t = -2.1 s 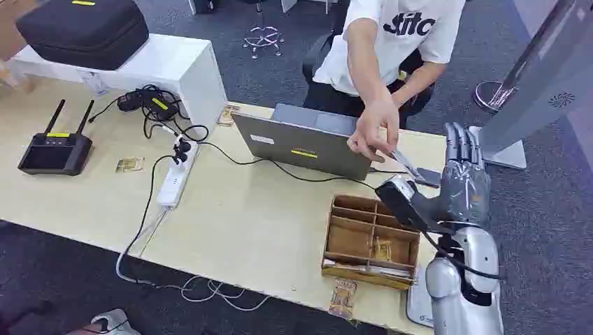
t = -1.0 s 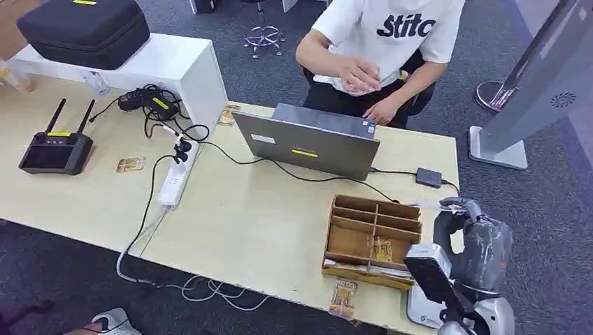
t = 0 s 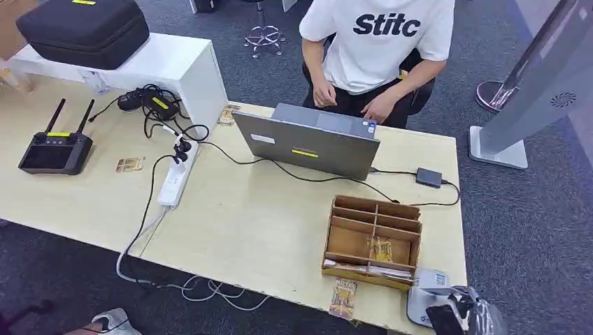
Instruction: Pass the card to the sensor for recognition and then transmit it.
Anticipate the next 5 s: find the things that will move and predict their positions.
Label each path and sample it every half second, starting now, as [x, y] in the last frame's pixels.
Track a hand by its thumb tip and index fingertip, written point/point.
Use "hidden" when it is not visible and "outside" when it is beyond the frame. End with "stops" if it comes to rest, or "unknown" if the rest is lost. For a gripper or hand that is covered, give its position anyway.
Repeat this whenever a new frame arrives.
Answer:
white card: [442, 291] [435, 292] [483, 272] hidden hidden [333, 86] [255, 96] [256, 108] [257, 113] stops
brown cardboard organizer: [372, 241] [372, 241] [372, 241] [372, 241] [372, 241] [372, 241] [372, 241] [372, 241] [372, 241] [368, 230] [365, 223]
yellow printed card: [381, 249] [381, 249] [381, 249] [381, 249] [381, 249] [381, 249] [381, 249] [381, 249] [381, 249] [376, 237] [373, 230]
robot hand: [451, 297]/[452, 288] [446, 300]/[442, 290] [483, 278]/[481, 267] [448, 213]/[447, 200] [414, 164]/[417, 145] [385, 166]/[413, 126] [368, 218]/[421, 154] [359, 281]/[399, 214] [357, 315]/[382, 250] [362, 304]/[373, 245] [361, 288]/[369, 231]
human hand on the left: [334, 96]/[334, 105] [337, 91]/[335, 96] [382, 80]/[380, 87] [404, 136]/[411, 147] [400, 138]/[411, 143] [329, 89]/[331, 86] [254, 91]/[247, 98] [243, 107]/[234, 117] [237, 112]/[227, 124] stops

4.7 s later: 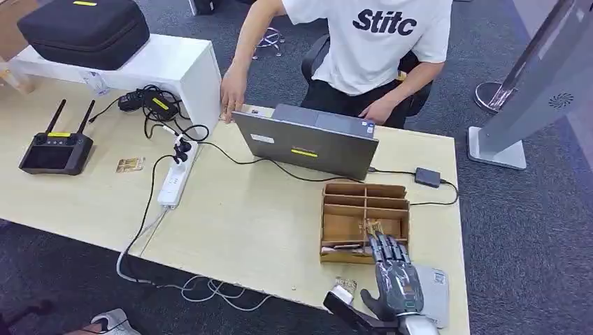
brown cardboard organizer: [365, 223] [365, 223] [365, 223] [365, 223] [366, 224] [369, 224] [376, 226] [377, 226] [378, 223] stops
yellow printed card: [373, 230] [373, 230] [373, 230] [373, 230] [373, 231] [376, 233] [383, 238] [390, 239] [388, 215] [360, 158] [349, 132]
robot hand: [364, 292]/[372, 236] [359, 285]/[367, 228] [367, 277]/[377, 221] [374, 269]/[386, 215] [379, 262]/[385, 229] [382, 256]/[385, 239] [386, 254]/[388, 235] [397, 248]/[399, 229] [394, 222]/[396, 204] [365, 164]/[366, 147] [354, 145]/[356, 128]
human hand on the left: [238, 108]/[228, 121] [237, 108]/[228, 120] [245, 97]/[230, 109] [253, 86]/[232, 97] [298, 91]/[286, 103] [346, 117]/[346, 130] [382, 183]/[392, 200] [378, 185]/[386, 202] [374, 169]/[375, 191] [367, 136]/[348, 171] [349, 122]/[336, 145]

